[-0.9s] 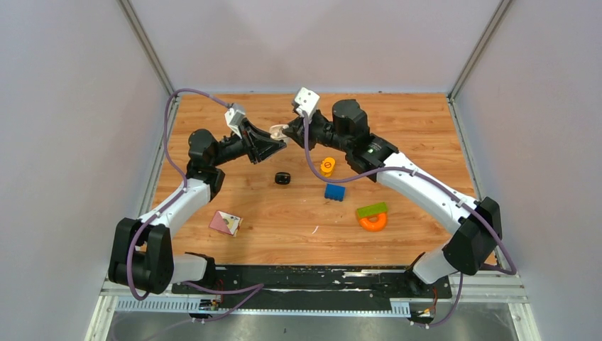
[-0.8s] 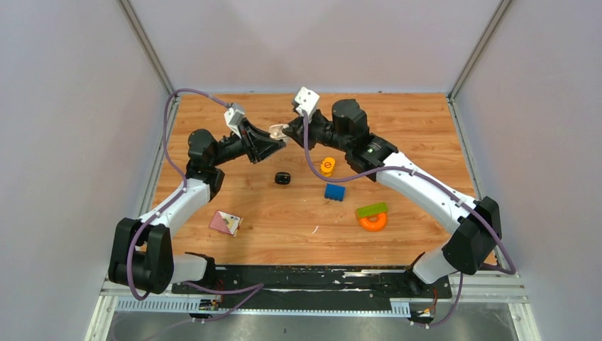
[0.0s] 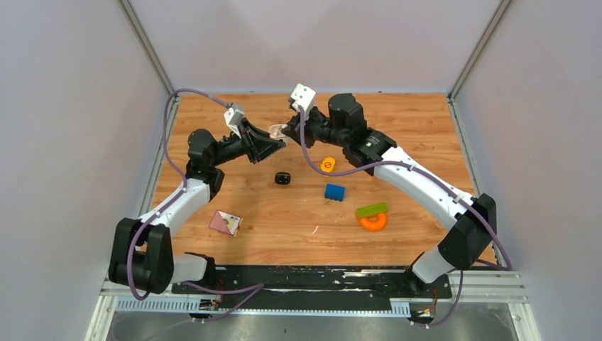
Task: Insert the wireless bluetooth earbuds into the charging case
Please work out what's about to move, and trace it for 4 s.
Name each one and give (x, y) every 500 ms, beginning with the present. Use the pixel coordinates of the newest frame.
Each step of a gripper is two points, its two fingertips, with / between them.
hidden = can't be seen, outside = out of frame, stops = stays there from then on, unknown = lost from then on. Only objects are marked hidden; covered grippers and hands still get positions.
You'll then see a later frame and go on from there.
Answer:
white earbud charging case: (277, 132) (277, 131) (277, 130) (277, 129) (280, 136) (293, 147) (294, 159) (295, 184) (295, 199)
robot's left gripper: (284, 139)/(285, 143) (283, 138)/(285, 142) (283, 137)/(285, 141) (283, 137)/(285, 140) (284, 141)/(286, 145) (295, 155)/(296, 159) (295, 161)/(297, 164) (296, 192)/(298, 194) (282, 183)/(294, 193)
robot's right gripper: (282, 131)/(285, 126) (283, 130)/(286, 125) (281, 132)/(286, 124) (282, 137)/(291, 123) (296, 132)/(302, 116) (296, 163)/(292, 141) (320, 149)/(325, 126) (341, 153)/(353, 134) (349, 143)/(367, 126)

